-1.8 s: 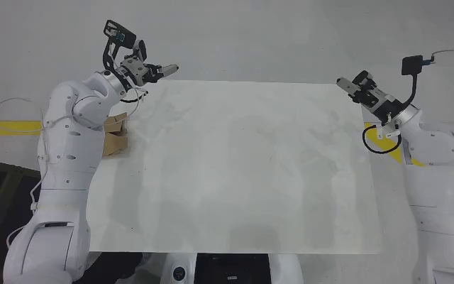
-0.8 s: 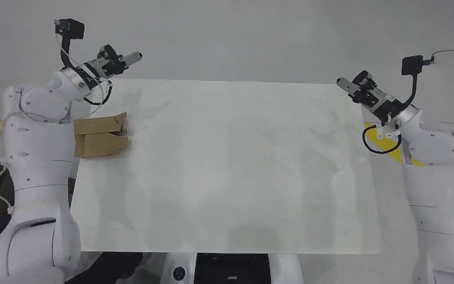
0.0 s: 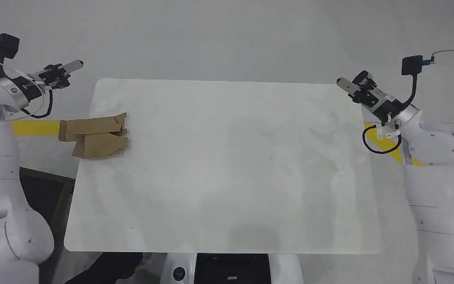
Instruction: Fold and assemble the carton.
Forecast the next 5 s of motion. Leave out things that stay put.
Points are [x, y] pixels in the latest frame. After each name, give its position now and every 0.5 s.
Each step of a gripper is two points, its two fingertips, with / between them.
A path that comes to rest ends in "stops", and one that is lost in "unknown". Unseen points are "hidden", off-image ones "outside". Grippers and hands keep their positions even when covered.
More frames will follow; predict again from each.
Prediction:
brown cardboard carton: [97, 135] [97, 135] [97, 135] [97, 134] [96, 125] [93, 92] [96, 58] [139, 42] [192, 40] [221, 70] [229, 77]
robot's left gripper: [64, 76]/[81, 62] [42, 107]/[61, 91] [40, 133]/[67, 118] [49, 136]/[75, 123] [68, 126]/[68, 126] [46, 86]/[46, 86] [54, 42]/[54, 42] [102, 15]/[102, 15] [161, 16]/[161, 15] [196, 43]/[197, 43] [204, 50]/[204, 50]
robot's right gripper: [338, 82]/[352, 75] [338, 82]/[352, 75] [338, 82]/[352, 75] [338, 82]/[352, 75] [338, 82]/[352, 75] [338, 82]/[352, 75] [338, 82]/[352, 75] [338, 82]/[352, 75] [338, 82]/[352, 75] [338, 82]/[352, 75] [329, 88]/[339, 83]

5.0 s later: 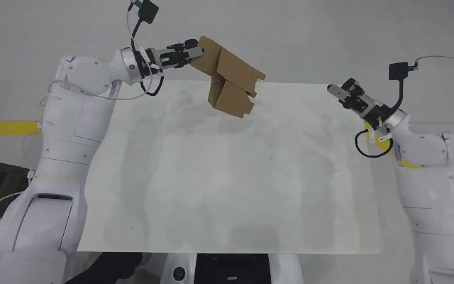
brown cardboard carton: [229, 77] [234, 91] [238, 103] [239, 106] [236, 103] [239, 91] [240, 81] [233, 81] [230, 80] [229, 80] [227, 94]
robot's left gripper: [204, 50]/[204, 50] [210, 63]/[210, 63] [216, 73]/[216, 73] [217, 75]/[217, 75] [209, 70]/[209, 69] [189, 64]/[185, 57] [204, 91]/[204, 93] [211, 104]/[213, 106] [218, 102]/[220, 101] [218, 101]/[218, 101] [208, 112]/[208, 112]
robot's right gripper: [329, 88]/[339, 83] [293, 112]/[292, 104] [273, 118]/[270, 108] [261, 118]/[258, 110] [255, 114]/[255, 113] [269, 92]/[269, 92] [259, 89]/[259, 90] [251, 90]/[251, 90] [248, 89]/[248, 90] [253, 83]/[250, 86] [273, 94]/[264, 95]

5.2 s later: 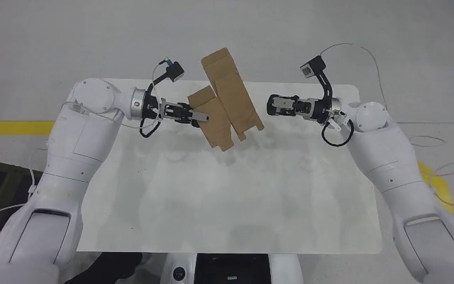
brown cardboard carton: [226, 103] [239, 138] [239, 139] [242, 143] [244, 146] [243, 146] [248, 128] [245, 105] [241, 92] [238, 87] [237, 86]
robot's left gripper: [209, 118]/[209, 118] [218, 151]/[219, 151] [219, 152]/[219, 152] [221, 154]/[221, 154] [224, 160]/[224, 160] [222, 158]/[222, 158] [217, 139]/[220, 139] [211, 118]/[217, 101] [213, 115]/[213, 88] [214, 107]/[215, 81] [219, 94]/[219, 94]
robot's right gripper: [274, 102]/[265, 103] [262, 120]/[256, 113] [261, 120]/[256, 114] [260, 121]/[255, 115] [251, 135]/[247, 123] [239, 136]/[238, 134] [247, 119]/[247, 119] [246, 90]/[246, 90] [248, 73]/[248, 73] [244, 70]/[244, 70] [244, 69]/[244, 70]

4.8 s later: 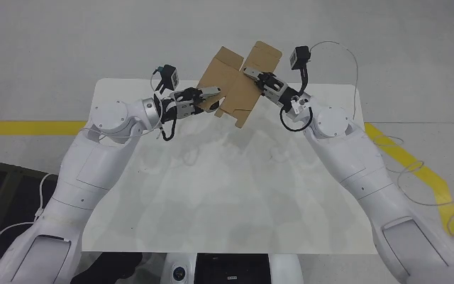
brown cardboard carton: [237, 83] [236, 90] [235, 105] [234, 122] [233, 140] [232, 140] [231, 140] [230, 141] [231, 138] [233, 131] [237, 122]
robot's left gripper: [219, 100]/[219, 88] [217, 99]/[218, 98] [210, 110]/[210, 110] [203, 128]/[203, 127] [207, 140]/[207, 139] [207, 140]/[207, 140] [208, 139]/[208, 139] [206, 139]/[206, 139] [206, 137]/[207, 136] [198, 127]/[201, 111] [199, 124]/[197, 102]
robot's right gripper: [244, 69]/[244, 69] [248, 67]/[246, 78] [276, 98]/[261, 106] [274, 117]/[268, 119] [267, 130]/[260, 132] [266, 136]/[256, 136] [261, 143]/[253, 141] [250, 146]/[249, 145] [251, 145]/[251, 145] [255, 139]/[255, 139] [258, 132]/[258, 132]

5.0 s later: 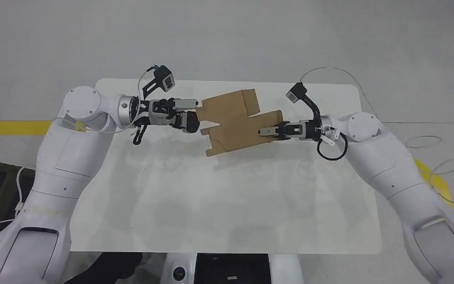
brown cardboard carton: [237, 122] [232, 126] [228, 125] [229, 123] [230, 121] [231, 119] [231, 118] [221, 118] [218, 124] [221, 132] [221, 135]
robot's left gripper: [199, 124]/[197, 102] [203, 116]/[202, 96] [202, 114]/[205, 94] [203, 112]/[206, 96] [204, 110]/[206, 103] [204, 108]/[206, 104] [206, 108]/[206, 107] [205, 105]/[205, 104] [207, 112]/[207, 112] [211, 123]/[211, 123] [213, 124]/[213, 124]
robot's right gripper: [258, 132]/[258, 132] [252, 135]/[252, 135] [248, 134]/[248, 134] [248, 132]/[248, 132] [250, 130]/[250, 130] [250, 129]/[250, 129] [249, 128]/[249, 128] [258, 126]/[258, 127] [272, 117]/[261, 117] [257, 126]/[242, 125] [250, 126]/[235, 127]

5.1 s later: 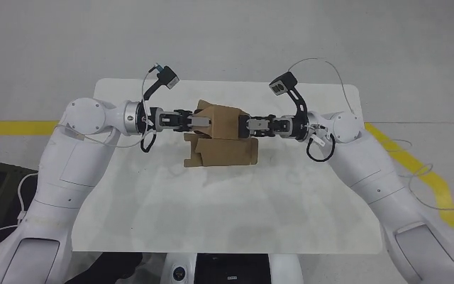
brown cardboard carton: [221, 136] [233, 131] [233, 132] [233, 133] [233, 132] [232, 132] [229, 133] [227, 131] [229, 128] [225, 134] [219, 142]
robot's left gripper: [212, 122]/[212, 122] [211, 123]/[211, 123] [212, 124]/[212, 124] [214, 126]/[214, 126] [212, 125]/[212, 125] [208, 126]/[200, 118] [212, 125]/[200, 110] [216, 122]/[213, 117] [204, 111]/[199, 104] [201, 109]/[199, 100] [206, 112]/[203, 105]
robot's right gripper: [250, 125]/[235, 127] [255, 118]/[237, 122] [243, 121]/[231, 125] [228, 126]/[224, 128] [227, 128]/[227, 128] [226, 126]/[226, 126] [221, 127]/[221, 127] [218, 127]/[218, 127] [224, 121]/[224, 121] [217, 132]/[217, 132] [209, 139]/[209, 139]

